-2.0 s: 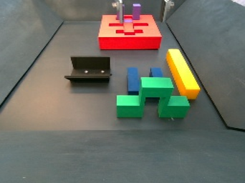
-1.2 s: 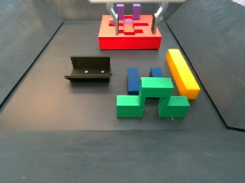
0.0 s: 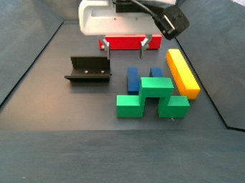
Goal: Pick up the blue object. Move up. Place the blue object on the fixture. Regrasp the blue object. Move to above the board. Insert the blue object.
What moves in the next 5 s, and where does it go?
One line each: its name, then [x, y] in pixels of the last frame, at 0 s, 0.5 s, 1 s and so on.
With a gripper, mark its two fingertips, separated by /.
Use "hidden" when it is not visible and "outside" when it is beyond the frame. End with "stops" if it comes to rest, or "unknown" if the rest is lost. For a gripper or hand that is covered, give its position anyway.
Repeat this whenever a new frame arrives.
blue U-shaped block: [146, 83] [146, 83] [146, 83] [146, 83] [147, 83] [148, 82] [149, 82] [150, 81] [151, 76] [152, 71] [143, 59]
gripper: [109, 57]/[138, 57] [113, 67]/[141, 66] [118, 71]/[145, 70] [119, 76]/[146, 75] [119, 75]/[146, 74] [127, 76]/[139, 75] [127, 75]/[139, 75] [128, 76]/[140, 75] [129, 66]/[141, 65] [130, 62]/[143, 62] [120, 49]/[133, 49]

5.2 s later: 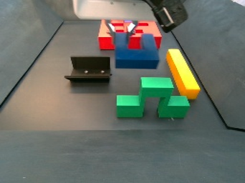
blue U-shaped block: [137, 52] [118, 49] [105, 42] [98, 38] [92, 42] [88, 46] [86, 55] [87, 58] stops
gripper: [113, 42]/[127, 43] [96, 35]/[110, 37] [83, 26]/[97, 28] [78, 23]/[92, 24] [72, 25]/[85, 26] [68, 32]/[81, 33] [68, 41]/[80, 42] [69, 44]/[81, 44] [56, 33]/[85, 34] [58, 26]/[85, 23] [62, 22]/[87, 19]

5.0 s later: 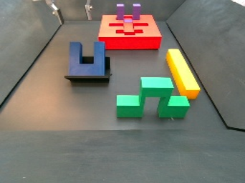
gripper: [62, 22]/[87, 19] [65, 19]/[89, 17] [65, 19]/[87, 18] [67, 22]/[91, 21] [73, 23]/[98, 22] [77, 22]/[102, 20] [73, 23]/[98, 22] [67, 24]/[94, 23] [59, 28]/[87, 27] [56, 34]/[84, 33] [54, 45]/[82, 44]

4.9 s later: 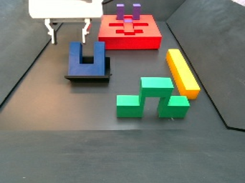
blue U-shaped block: [87, 60] [87, 60] [87, 60] [86, 60] [83, 59] [82, 59] [82, 59] [82, 59] [71, 15] hidden hidden
gripper: [55, 43]/[82, 43] [53, 47]/[81, 47] [55, 51]/[83, 51] [57, 54]/[84, 53] [65, 54]/[77, 54] [64, 54]/[76, 53] [63, 53]/[75, 53] [63, 53]/[76, 53] [47, 4]/[63, 4] outside outside

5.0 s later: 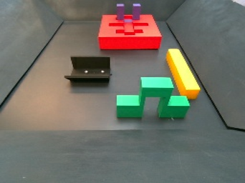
blue U-shaped block: hidden hidden hidden hidden hidden [119, 1] [121, 3] [124, 6] [126, 9] [126, 14] [129, 16]
gripper: outside outside outside outside outside outside outside outside outside/[120, 0] [109, 6]/[120, 8] [113, 8]/[124, 9]

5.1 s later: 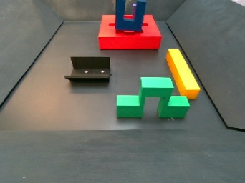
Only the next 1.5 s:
blue U-shaped block: [130, 16] [131, 18] [132, 20] [130, 26]
gripper: [114, 8]/[124, 9] [114, 11]/[125, 12] [116, 13]/[126, 14] [115, 18]/[125, 19]

